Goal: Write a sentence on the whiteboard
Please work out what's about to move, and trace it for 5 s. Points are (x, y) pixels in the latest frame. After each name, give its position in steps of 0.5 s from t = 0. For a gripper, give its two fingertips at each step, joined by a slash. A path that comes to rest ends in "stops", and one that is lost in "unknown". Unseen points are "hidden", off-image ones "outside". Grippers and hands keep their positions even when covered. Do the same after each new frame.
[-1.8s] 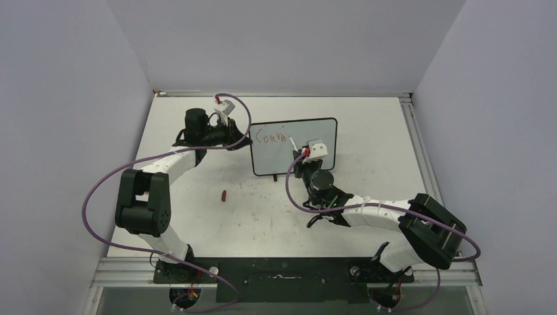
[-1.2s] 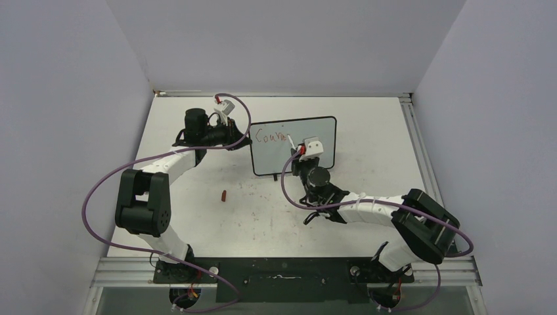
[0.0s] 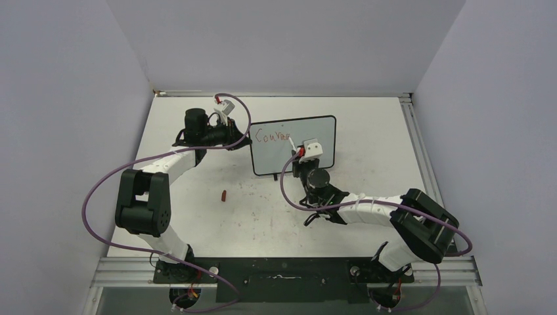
robot's right gripper: (295, 150)/(298, 149) (295, 149)/(299, 148) (292, 161)/(295, 160) (286, 152)/(290, 151) (296, 144)/(300, 144) (296, 146)/(300, 145) (297, 148)/(301, 147) (298, 149)/(302, 148) (299, 144)/(303, 143) (298, 143)/(302, 142) (298, 147)/(302, 147)

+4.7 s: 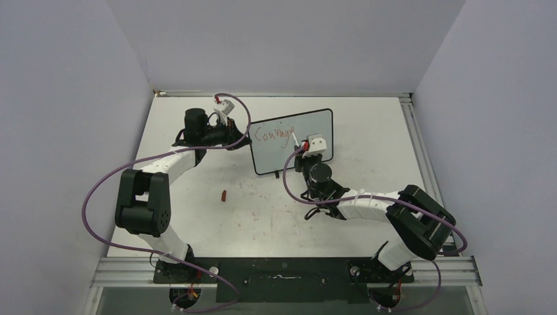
white marker with red ink: (298, 145) (298, 147) (299, 148) (301, 148) (303, 146) (318, 139) (314, 144) (313, 138) (315, 136) stops
robot's right gripper: (297, 145)/(301, 144) (298, 148)/(302, 147) (299, 149)/(303, 148) (301, 148)/(304, 148) (301, 147)/(305, 146) (318, 140)/(322, 139) (313, 144)/(317, 143) (312, 138)/(315, 137) (316, 136)/(319, 135) stops

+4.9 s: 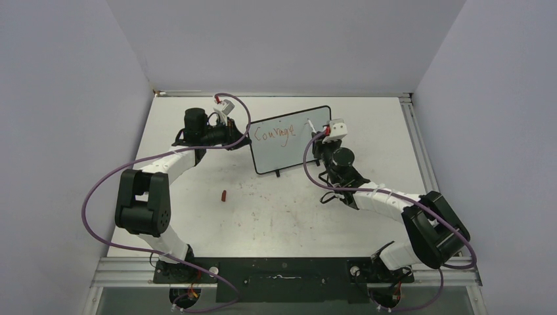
white marker with red ink: (315, 132) (313, 139) (317, 141) (317, 141) (317, 141) (318, 141) (317, 135) (315, 135) (311, 138) (304, 144) (282, 160)
robot's right gripper: (314, 132)/(318, 132) (313, 140)/(316, 139) (316, 141)/(320, 141) (315, 134)/(319, 133) (315, 136)/(319, 135) (317, 141)/(321, 140) (317, 134)/(320, 133) (315, 135)/(319, 134) (313, 136)/(317, 135) (302, 144)/(306, 143) (272, 168)/(275, 166)

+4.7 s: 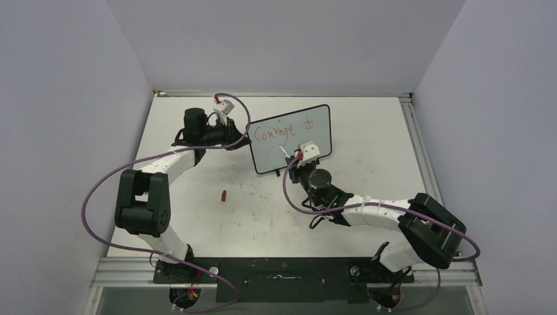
white marker with red ink: (288, 157) (276, 164) (270, 167) (270, 165) (268, 165) (270, 170) (271, 169) (270, 166) (271, 163) (274, 168) (275, 169)
robot's right gripper: (287, 158)/(290, 156) (267, 168)/(270, 166) (270, 167)/(273, 165) (268, 168)/(271, 166) (266, 164)/(270, 162) (269, 171)/(272, 170) (272, 173)/(275, 171) (268, 166)/(271, 164) (270, 162)/(274, 161) (274, 167)/(278, 166) (275, 170)/(279, 168)

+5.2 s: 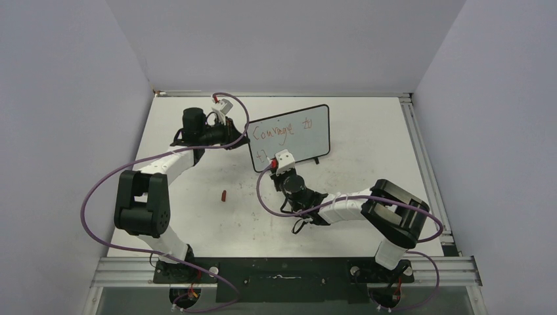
white marker with red ink: (274, 167) (278, 165) (280, 163) (281, 164) (282, 165) (285, 165) (284, 161) (283, 163) (277, 174) (276, 175) (279, 167)
robot's right gripper: (274, 167)/(277, 165) (275, 165)/(279, 163) (279, 162)/(283, 161) (280, 160)/(284, 159) (282, 166)/(285, 164) (285, 164)/(289, 162) (284, 160)/(288, 159) (282, 161)/(286, 160) (276, 176)/(279, 174) (274, 177)/(278, 175) (281, 164)/(285, 162)

